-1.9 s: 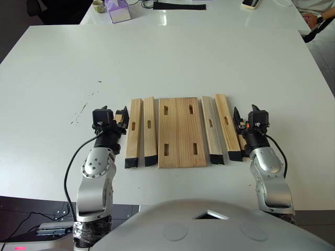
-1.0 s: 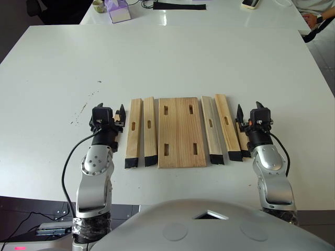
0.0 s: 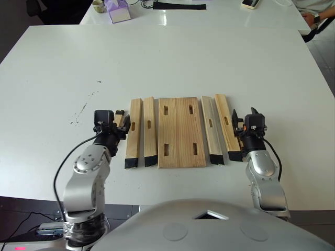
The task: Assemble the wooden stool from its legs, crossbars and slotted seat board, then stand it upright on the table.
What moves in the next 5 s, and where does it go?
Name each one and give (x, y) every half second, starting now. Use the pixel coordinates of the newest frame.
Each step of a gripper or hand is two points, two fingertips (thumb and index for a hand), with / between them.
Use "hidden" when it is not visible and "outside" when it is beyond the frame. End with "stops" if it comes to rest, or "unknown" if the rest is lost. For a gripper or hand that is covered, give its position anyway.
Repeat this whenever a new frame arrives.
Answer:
short wooden crossbar: (115, 129) (115, 129) (115, 129) (112, 128) (104, 127) (159, 74) (198, 65) (205, 104) (203, 115) (200, 127) (219, 114)
left gripper: (108, 112)/(129, 115) (93, 123)/(113, 127) (99, 128)/(118, 131) (101, 131)/(119, 133) (97, 131)/(108, 132) (144, 86)/(154, 95) (182, 79)/(190, 93) (195, 112)/(201, 128) (193, 122)/(197, 137) (191, 131)/(193, 146) (171, 114)/(176, 128)
right gripper: (234, 109)/(252, 107) (240, 118)/(259, 118) (241, 116)/(259, 115) (241, 115)/(259, 114) (240, 115)/(259, 115) (227, 98)/(240, 92) (215, 97)/(223, 81) (206, 115)/(211, 90) (197, 127)/(199, 106) (189, 138)/(188, 122) (209, 122)/(209, 109)
human hand with wristwatch: (302, 15)/(304, 19) (304, 17)/(308, 25) (300, 13)/(304, 20) (296, 10)/(299, 16) (291, 9)/(292, 14) outside outside outside outside outside outside

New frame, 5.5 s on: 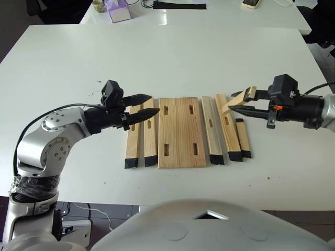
short wooden crossbar: (238, 101) (238, 111) (237, 121) (235, 123) (231, 116) (232, 119) (233, 119) (233, 119) (235, 119) (235, 119) (238, 119)
wooden leg with black tip: (228, 128) (228, 132) (228, 136) (228, 136) (226, 133) (226, 134) (226, 134) (227, 134) (227, 135) (228, 135) (231, 134)
left gripper: (152, 97)/(160, 109) (157, 99)/(166, 110) (163, 100)/(173, 112) (169, 103)/(178, 114) (173, 105)/(182, 117) (173, 105)/(182, 117) (172, 104)/(180, 116) (171, 101)/(180, 113) (172, 103)/(181, 115) (172, 104)/(180, 116) (170, 105)/(178, 116)
right gripper: (228, 107)/(231, 95) (229, 117)/(231, 105) (230, 127)/(231, 116) (228, 129)/(229, 118) (224, 122)/(225, 112) (222, 132)/(226, 120) (233, 124)/(239, 111) (226, 95)/(234, 81) (219, 58)/(228, 44) (211, 78)/(219, 67) (216, 108)/(221, 96)

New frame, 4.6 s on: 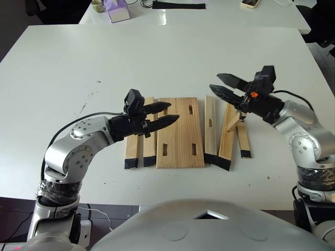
short wooden crossbar: (235, 119) (239, 118) (243, 118) (246, 118) (246, 118) (246, 117) (246, 113) (247, 107) (249, 100) (263, 58) (269, 41)
wooden leg with black tip: (228, 135) (232, 134) (236, 133) (239, 133) (240, 132) (240, 131) (239, 127) (237, 120) (234, 114) (211, 77) (198, 66)
short crossbar with two black ends: (243, 138) (246, 137) (249, 137) (251, 136) (253, 135) (255, 133) (257, 133) (260, 133) (262, 132) stops
left gripper: (172, 104)/(180, 116) (170, 105)/(178, 116) (168, 106)/(177, 116) (166, 107)/(175, 117) (164, 107)/(174, 118) (162, 108)/(173, 119) (162, 107)/(173, 117) (162, 103)/(173, 113) (163, 100)/(174, 110) (174, 78)/(186, 91) (192, 68)/(201, 83)
right gripper: (209, 85)/(217, 75) (218, 114)/(222, 102) (226, 142)/(228, 129) (233, 157)/(235, 144) (238, 154)/(243, 141) (243, 150)/(252, 139) (242, 144)/(254, 134) (239, 136)/(252, 128) (236, 128)/(249, 121) (226, 108)/(238, 95) (226, 108)/(234, 93)

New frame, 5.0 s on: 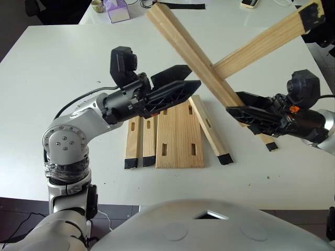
short wooden crossbar: (269, 41) (250, 62) (250, 67) (248, 72) (197, 85) (173, 126) (178, 134) (180, 134) (182, 139) stops
wooden leg with black tip: (198, 66) (190, 90) (191, 94) (189, 98) (147, 90) (129, 118) (137, 130) (140, 129) (142, 133) (143, 138) (142, 138)
pale wooden leg with black tip: (210, 130) (210, 130) (210, 130) (210, 130) (210, 130) (210, 130) (210, 130) (210, 130) (216, 128) (228, 126) (227, 126)
left gripper: (192, 68)/(201, 83) (199, 74)/(206, 92) (201, 81)/(205, 96) (200, 85)/(204, 97) (161, 83)/(164, 99) (146, 112)/(144, 131) (152, 123)/(151, 141) (155, 123)/(155, 141) (157, 128)/(156, 145) (158, 131)/(157, 149) (152, 131)/(153, 152)
right gripper: (226, 108)/(234, 93) (218, 125)/(224, 107) (220, 129)/(225, 110) (220, 131)/(222, 112) (234, 136)/(239, 123) (240, 139)/(248, 127) (237, 138)/(244, 125) (238, 133)/(245, 121) (237, 132)/(244, 120) (236, 134)/(243, 121) (234, 136)/(242, 124)

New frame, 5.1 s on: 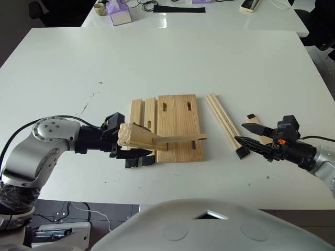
wooden leg with black tip: (141, 138) (140, 130) (139, 129) (139, 129) (139, 129) (139, 130) (137, 134) (138, 140) stops
pale wooden leg with black tip: (227, 126) (227, 126) (227, 126) (228, 125) (230, 124) (230, 123) (230, 119) (226, 125) (228, 134) (227, 136) (226, 136)
slotted wooden seat board: (178, 129) (178, 127) (178, 127) (178, 127) (178, 127) (178, 127) (175, 127) (171, 130) stops
wooden leg with black tip: (134, 133) (134, 133) (134, 133) (134, 129) (134, 124) (134, 121) (133, 121) stops
left gripper: (151, 131)/(152, 152) (121, 130)/(128, 146) (118, 142)/(129, 151) (118, 141)/(130, 150) (116, 137)/(129, 146) (116, 134)/(129, 144) (118, 136)/(131, 145) (120, 136)/(132, 146) stops
right gripper: (234, 137)/(241, 124) (237, 147)/(246, 136) (240, 145)/(251, 136) (241, 146)/(252, 138) (241, 148)/(251, 141) (244, 145)/(253, 139) (254, 135)/(259, 127) (258, 137)/(262, 129) (267, 143)/(270, 137) (258, 147)/(271, 135) (238, 147)/(253, 138)

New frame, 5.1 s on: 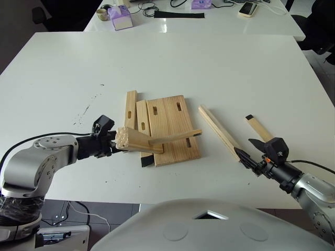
pale wooden leg with black tip: (226, 136) (226, 137) (218, 137) (216, 137) (214, 136) (214, 136) (214, 136) (214, 134) (215, 135) (222, 131) (222, 131)
left gripper: (121, 135)/(132, 147) (122, 136)/(133, 148) (124, 138)/(134, 149) (126, 139)/(136, 150) (125, 137)/(135, 149) (125, 137)/(135, 148) (123, 136)/(133, 148) (121, 134)/(129, 146) (121, 135)/(129, 146) (117, 135)/(125, 143) (118, 134)/(126, 142)
right gripper: (233, 147)/(248, 139) (248, 133)/(264, 127) (234, 143)/(250, 134) (229, 143)/(245, 134) (226, 143)/(242, 134) (223, 147)/(239, 137) (222, 151)/(237, 140) (220, 151)/(234, 140) (220, 156)/(233, 144) (241, 140)/(259, 131) (258, 127)/(280, 119)

